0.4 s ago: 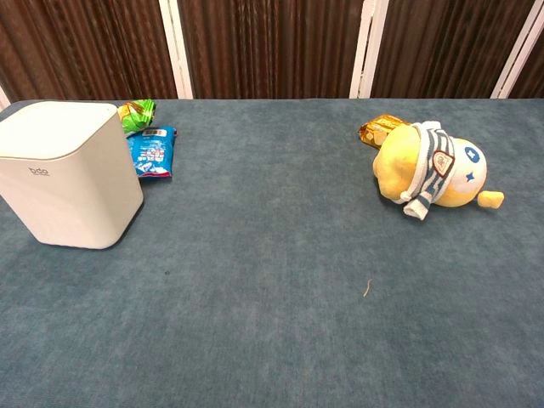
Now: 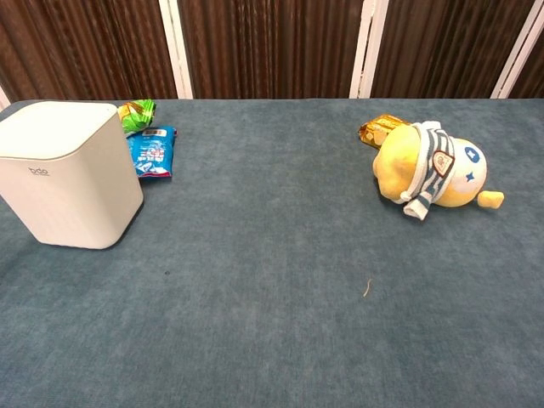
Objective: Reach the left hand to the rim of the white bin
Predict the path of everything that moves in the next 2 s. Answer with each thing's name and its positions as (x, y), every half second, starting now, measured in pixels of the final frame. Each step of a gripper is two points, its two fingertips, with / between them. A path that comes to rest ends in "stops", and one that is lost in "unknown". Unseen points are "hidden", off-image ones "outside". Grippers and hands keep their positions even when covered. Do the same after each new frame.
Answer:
white bin lid: (53, 129) (53, 129) (53, 129) (53, 118) (56, 94)
black robot gripper: outside (46, 96)/(0, 165) (55, 138)/(4, 208) (46, 115)/(1, 185) outside

